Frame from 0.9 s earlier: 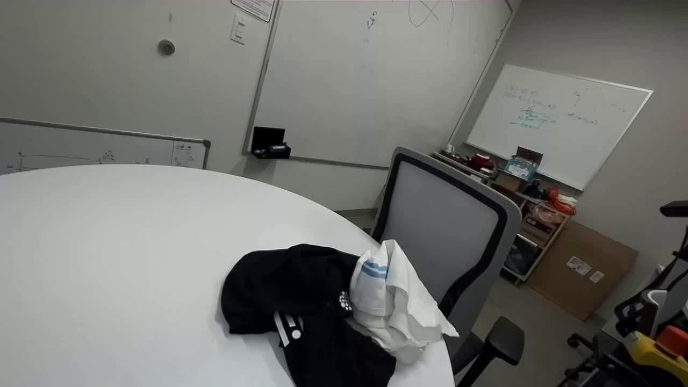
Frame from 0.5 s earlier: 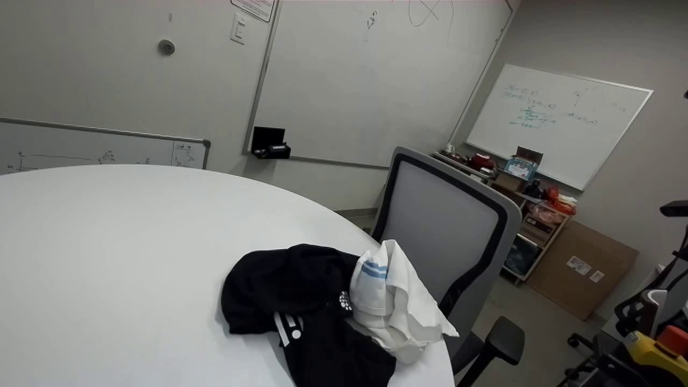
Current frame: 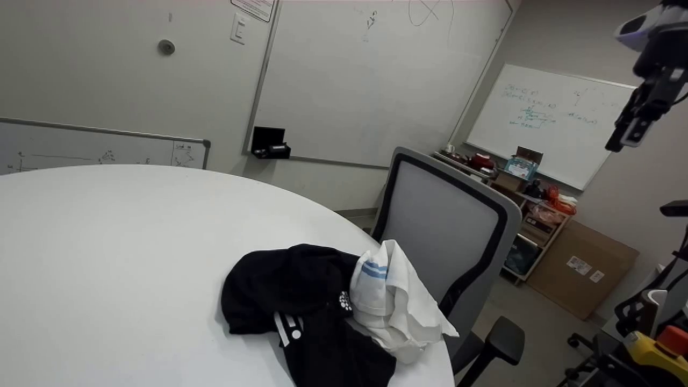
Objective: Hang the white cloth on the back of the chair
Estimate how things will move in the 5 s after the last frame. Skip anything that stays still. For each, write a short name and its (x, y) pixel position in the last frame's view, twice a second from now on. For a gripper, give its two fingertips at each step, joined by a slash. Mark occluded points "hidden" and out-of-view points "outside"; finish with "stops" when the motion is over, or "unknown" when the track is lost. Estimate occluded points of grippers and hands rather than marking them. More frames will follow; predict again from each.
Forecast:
gripper: (612, 151)/(626, 147) (566, 202)/(573, 206) (553, 215)/(559, 222) (540, 226)/(546, 240) (499, 246)/(509, 271) (460, 253)/(464, 283) (429, 261)/(420, 290) (422, 279)/(410, 303) (411, 286)/(401, 306) (402, 291)/(398, 301) (400, 290)/(400, 291)

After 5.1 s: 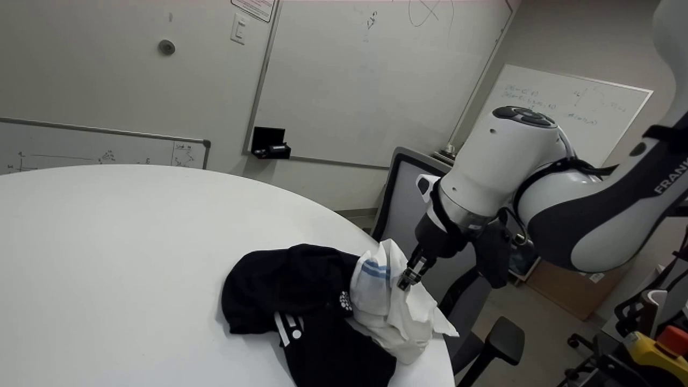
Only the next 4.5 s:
white cloth with blue stripes: (397, 304) (405, 289) (418, 261) (435, 212) (453, 163) (463, 159) (470, 173) (467, 183) (461, 192) (457, 198)
gripper: (401, 287)/(400, 288) (426, 244)/(425, 244) (453, 187)/(452, 187) (464, 122)/(463, 122) (501, 64)/(500, 63) (528, 47)/(528, 46) (514, 98)/(514, 98) (517, 111)/(517, 111) (525, 126)/(520, 121) (522, 139)/(506, 122)

